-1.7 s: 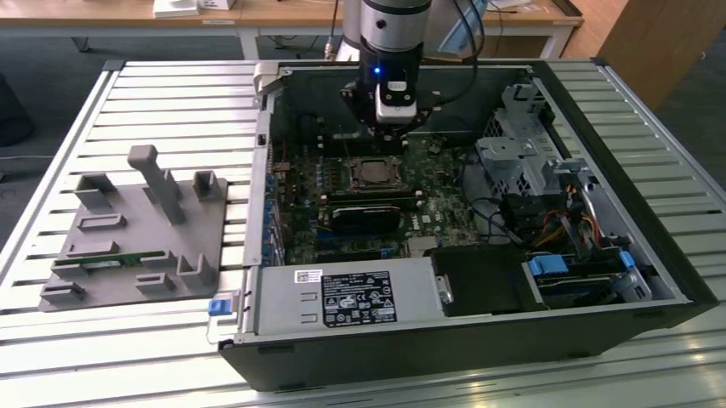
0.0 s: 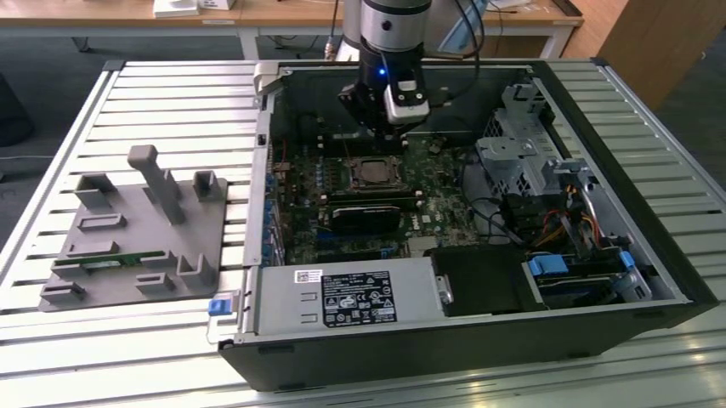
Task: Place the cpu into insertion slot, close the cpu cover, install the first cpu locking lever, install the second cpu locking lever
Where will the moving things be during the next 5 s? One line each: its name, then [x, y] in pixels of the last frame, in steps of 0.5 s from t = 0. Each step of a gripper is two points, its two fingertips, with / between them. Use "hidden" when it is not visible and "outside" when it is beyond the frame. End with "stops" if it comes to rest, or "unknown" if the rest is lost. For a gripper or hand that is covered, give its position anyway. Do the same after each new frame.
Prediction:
gripper: [379, 158]/[378, 158] [379, 158]/[378, 158] [378, 158]/[378, 158] [378, 158]/[378, 158] [378, 158]/[378, 158] [378, 158]/[377, 158] [377, 158]/[377, 158] [375, 158]/[374, 158] [365, 159]/[364, 159] [355, 160]/[355, 160] [345, 160]/[344, 160]

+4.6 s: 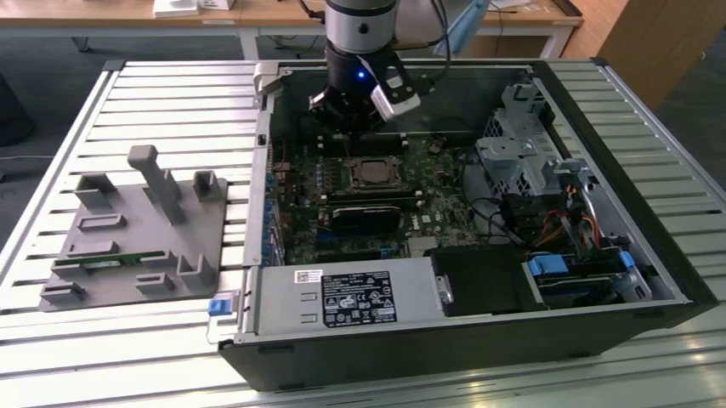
metal cpu locking lever: [347, 150] [347, 150] [347, 150] [347, 150] [347, 150] [347, 149] [347, 149] [354, 148] [369, 150] stops
gripper: [353, 160]/[352, 160] [343, 160]/[342, 160] [339, 158]/[339, 158] [336, 154]/[335, 154] [334, 150]/[333, 150] [333, 148]/[333, 148] [336, 147]/[336, 147] [345, 146]/[345, 146] [357, 146]/[357, 146] stops

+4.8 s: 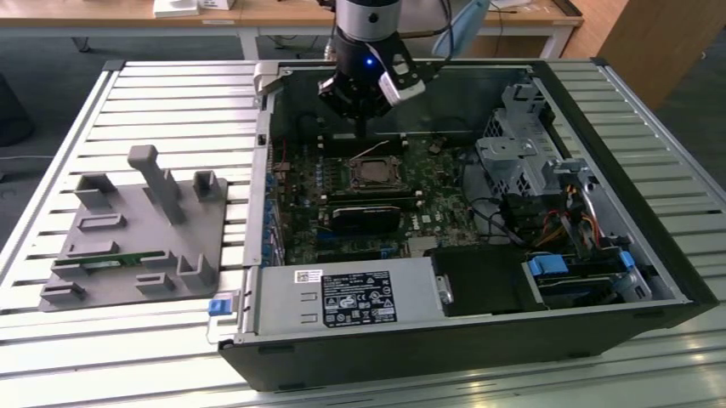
gripper: [358, 143]/[358, 143] [359, 145]/[358, 145] [364, 148]/[364, 148] [366, 151]/[365, 151] [366, 153]/[366, 153] [368, 154]/[368, 154] [370, 153]/[369, 153] [371, 154]/[371, 154] [373, 155]/[372, 155] stops

